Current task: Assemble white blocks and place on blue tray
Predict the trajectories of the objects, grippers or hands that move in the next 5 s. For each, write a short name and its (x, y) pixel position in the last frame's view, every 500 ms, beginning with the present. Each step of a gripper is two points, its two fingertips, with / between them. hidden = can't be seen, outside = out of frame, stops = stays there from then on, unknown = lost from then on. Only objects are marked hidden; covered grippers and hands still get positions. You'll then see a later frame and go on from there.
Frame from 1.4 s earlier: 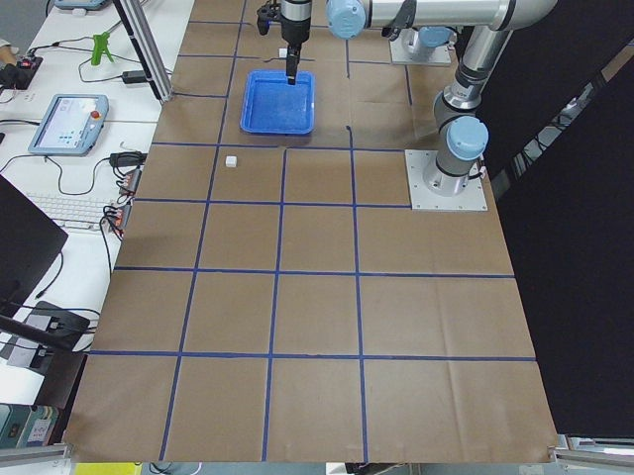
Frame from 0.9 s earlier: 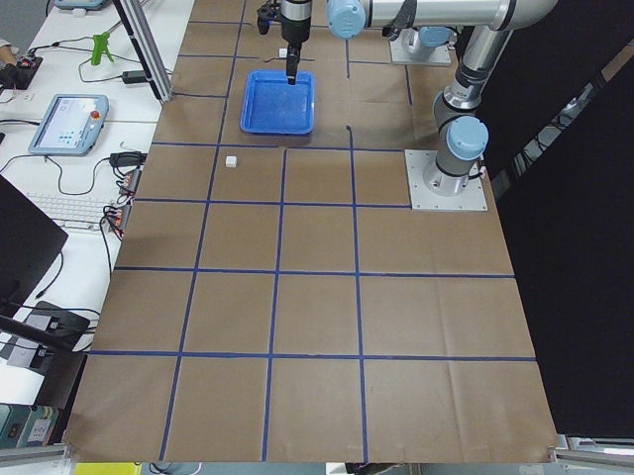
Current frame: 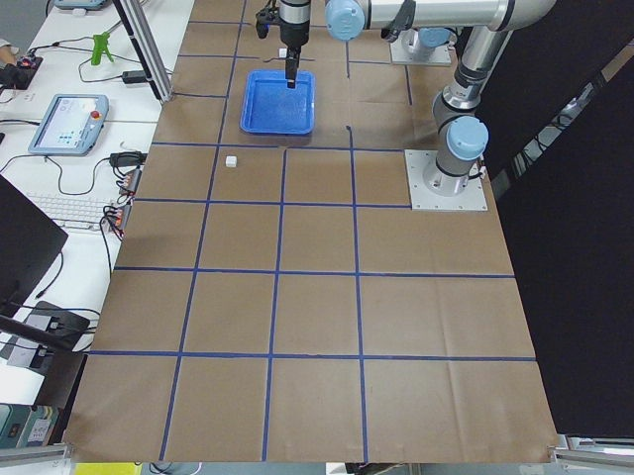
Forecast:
small white block: (231, 161) (231, 161) (231, 161) (231, 161) (231, 159) (230, 154) (245, 130) (267, 105) (277, 104) (284, 104) (284, 106)
right gripper: (291, 87)/(291, 76) (268, 115)/(268, 105) (245, 144)/(245, 134) (229, 165)/(228, 156) (230, 163)/(230, 155) (229, 158)/(230, 151) (242, 134)/(246, 128) (262, 107)/(271, 103) (272, 104)/(282, 103) (278, 103)/(290, 103) (276, 105)/(293, 105)
left gripper: outside outside outside outside (267, 20)/(290, 20) (269, 37)/(292, 37) (272, 49)/(293, 49) (275, 52)/(291, 52) stops

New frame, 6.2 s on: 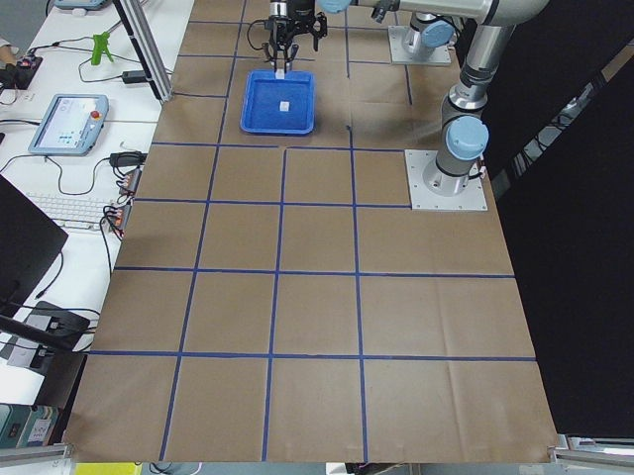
small white block: (280, 73) (282, 83) (284, 92) (285, 99) stops
right gripper: (294, 50)/(316, 50) (296, 56)/(311, 53) (299, 62)/(305, 55) (300, 66)/(301, 56) stops
left gripper: (275, 72)/(285, 72) (277, 82)/(287, 82) (279, 91)/(289, 91) (280, 98)/(290, 98) (280, 98)/(290, 98) (280, 99)/(290, 99) (280, 99)/(290, 99) (280, 99)/(291, 99) (280, 99)/(291, 99) (277, 97)/(292, 98) (272, 93)/(294, 94)

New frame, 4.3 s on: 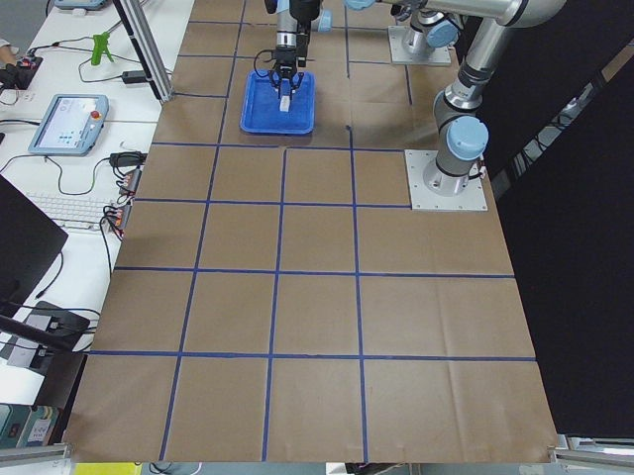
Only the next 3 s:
left gripper: (279, 99)/(291, 99) (274, 95)/(293, 95) (269, 84)/(291, 86) (264, 71)/(287, 74) outside outside outside

